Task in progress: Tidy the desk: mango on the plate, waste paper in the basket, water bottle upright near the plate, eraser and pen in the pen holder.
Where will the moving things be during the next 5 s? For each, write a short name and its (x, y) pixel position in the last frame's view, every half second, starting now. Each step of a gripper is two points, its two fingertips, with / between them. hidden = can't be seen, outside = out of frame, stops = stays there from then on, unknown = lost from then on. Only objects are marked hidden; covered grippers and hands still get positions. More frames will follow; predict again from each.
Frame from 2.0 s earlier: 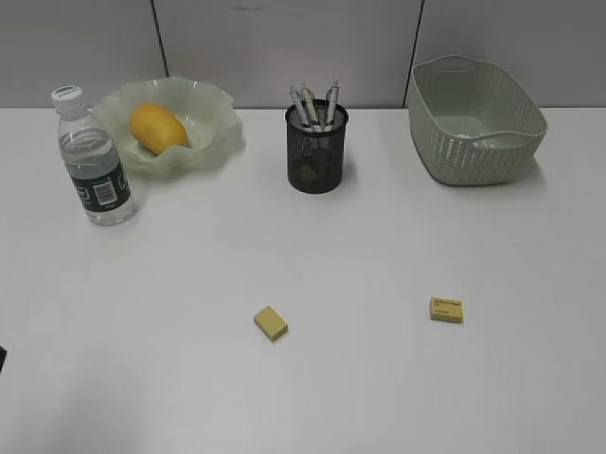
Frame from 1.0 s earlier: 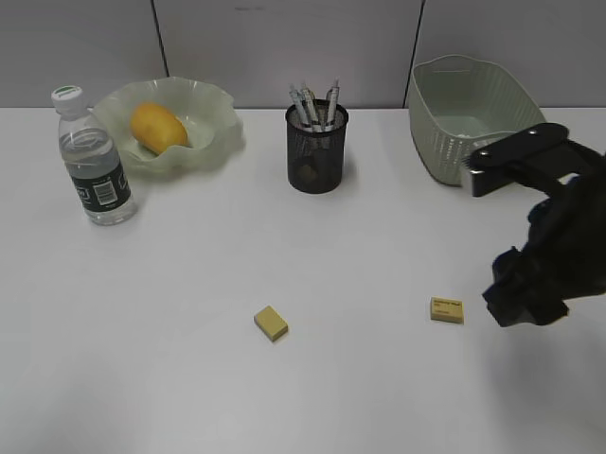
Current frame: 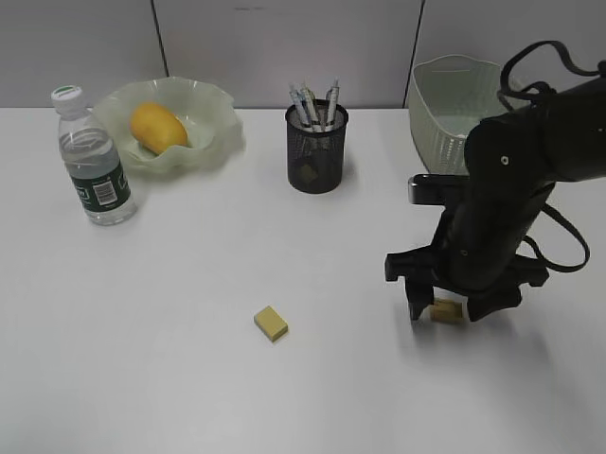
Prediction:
yellow eraser with printed label: (446, 310) (442, 310) (403, 191) (357, 50) (329, 90) hidden (319, 148) stops
robot's right gripper: (416, 311)/(470, 313) (425, 312)/(454, 315) (389, 208)/(416, 209) (340, 45)/(367, 48) (313, 96)/(337, 99) (299, 103)/(339, 106) (312, 91)/(355, 89) (349, 48)/(398, 39) (450, 89)/(506, 72) outside outside

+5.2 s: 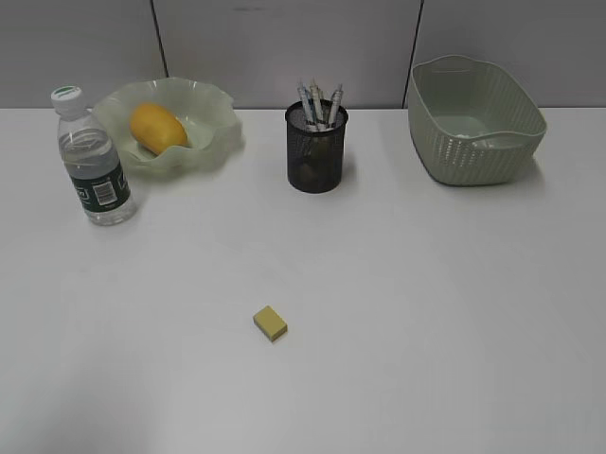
plain yellow eraser: (271, 323) (271, 323) (271, 323) (271, 323) (271, 323) (271, 323) (268, 323) (262, 322) (274, 224) (299, 70) (306, 89)
robot's left gripper: outside (87, 196)/(133, 219) (208, 241)/(250, 275) (235, 271)/(272, 307) (242, 284)/(278, 320) (245, 298)/(283, 329) (248, 308)/(282, 335) (254, 315)/(275, 331) (273, 224)/(293, 239) (286, 59)/(310, 63) (302, 90)/(324, 91)

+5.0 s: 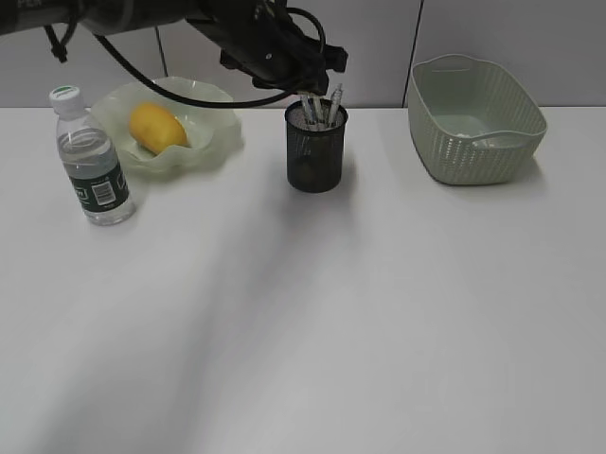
robot's left gripper: (302, 87)/(323, 88) (297, 90)/(333, 91) (270, 66)/(310, 69) (218, 56)/(256, 61) (190, 32)/(232, 40) outside/(13, 170) outside stops

